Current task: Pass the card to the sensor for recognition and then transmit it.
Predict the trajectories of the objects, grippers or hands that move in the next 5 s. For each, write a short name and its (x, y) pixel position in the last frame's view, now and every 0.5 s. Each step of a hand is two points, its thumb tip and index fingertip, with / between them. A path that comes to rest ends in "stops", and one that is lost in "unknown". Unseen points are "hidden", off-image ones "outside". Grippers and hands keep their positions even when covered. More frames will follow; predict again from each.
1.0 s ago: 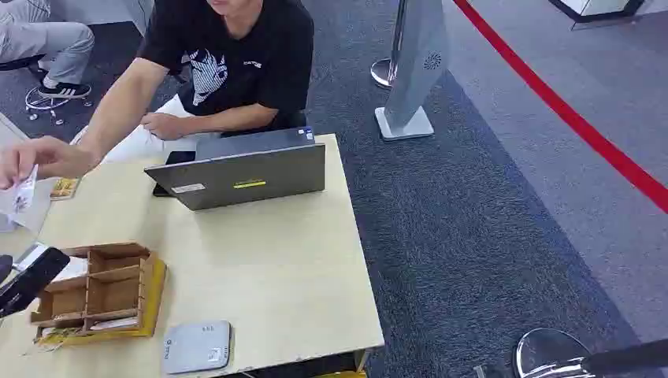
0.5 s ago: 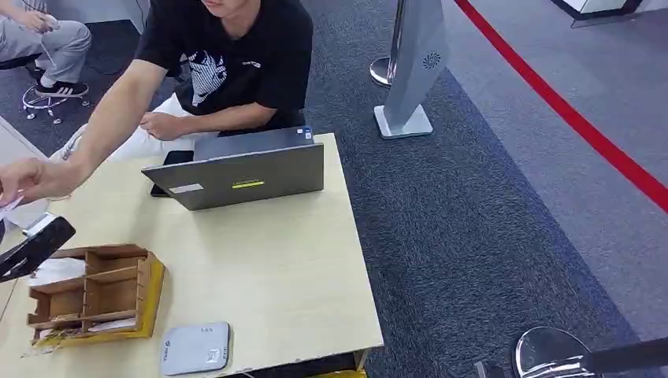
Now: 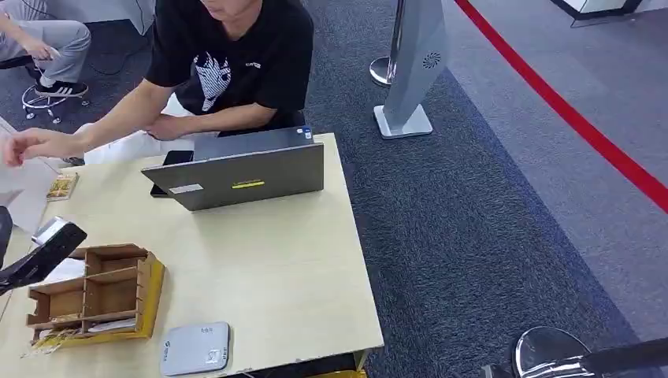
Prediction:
white printed card: (5, 197) (115, 286) (141, 302) (167, 317) (146, 282) (94, 213) (99, 193) stops
yellow patterned card: (62, 187) (62, 187) (61, 187) (61, 188) hidden hidden (60, 189) (60, 191) (65, 220) (75, 268) (85, 316)
left robot hand: (2, 207)/(0, 192) (122, 288)/(113, 276) (147, 305)/(137, 291) (172, 322)/(161, 306) (148, 288)/(139, 274) (91, 220)/(84, 209) (85, 220)/(34, 167) (99, 306)/(72, 239) (84, 343)/(72, 276) (65, 355)/(53, 288) (46, 367)/(35, 299)
human hand on the left: (21, 158)/(10, 164) (73, 183)/(55, 185) (72, 184)/(55, 184) (71, 184)/(55, 183) (70, 184)/(63, 187) (69, 181)/(74, 194) (101, 180)/(99, 193) (72, 184)/(63, 185) (71, 210)/(57, 215) (85, 258)/(69, 267) (99, 306)/(81, 320)
bystander's hand: (55, 52)/(51, 61) (55, 61)/(50, 68) stops

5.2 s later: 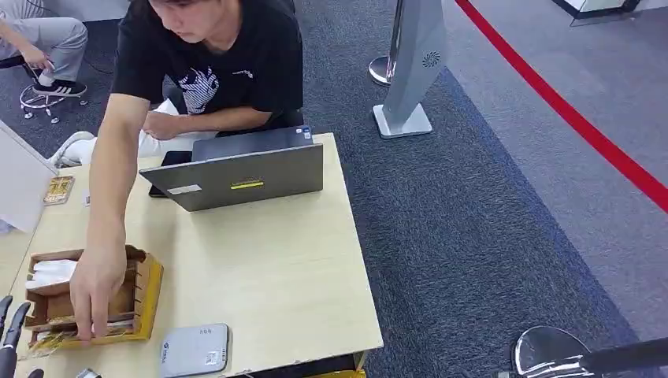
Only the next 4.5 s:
yellow patterned card: (89, 335) (106, 335) (106, 335) (107, 336) (107, 336) (107, 337) (107, 337) (110, 331) (114, 322) (114, 322)
yellow patterned card: (53, 340) (53, 340) (53, 340) hidden hidden hidden hidden (83, 221) (118, 190) (146, 114)
wooden organizer box with yellow base: (96, 294) (96, 294) (96, 294) (93, 298) (90, 301) (86, 305) (86, 306) (91, 299) (99, 289) (99, 289)
left robot hand: (39, 372)/(27, 304) (51, 368)/(36, 301) (57, 365)/(44, 304) outside outside outside outside outside outside outside
human hand on the left: (104, 326)/(86, 340) (100, 185)/(103, 199) (122, 121)/(126, 136) (93, 130)/(96, 150) (51, 149)/(52, 175) (8, 168)/(9, 200) (24, 190)/(19, 217) (83, 227)/(69, 244) (123, 192)/(113, 206) (134, 111)/(135, 123)
human hand on the right: (143, 118)/(147, 131) (139, 120)/(145, 130) (149, 121)/(154, 129) (151, 119)/(155, 128) (149, 117)/(153, 127) (147, 115)/(151, 127) (145, 114)/(149, 126) (146, 115)/(149, 126) (150, 112)/(146, 126) (150, 104)/(135, 123)

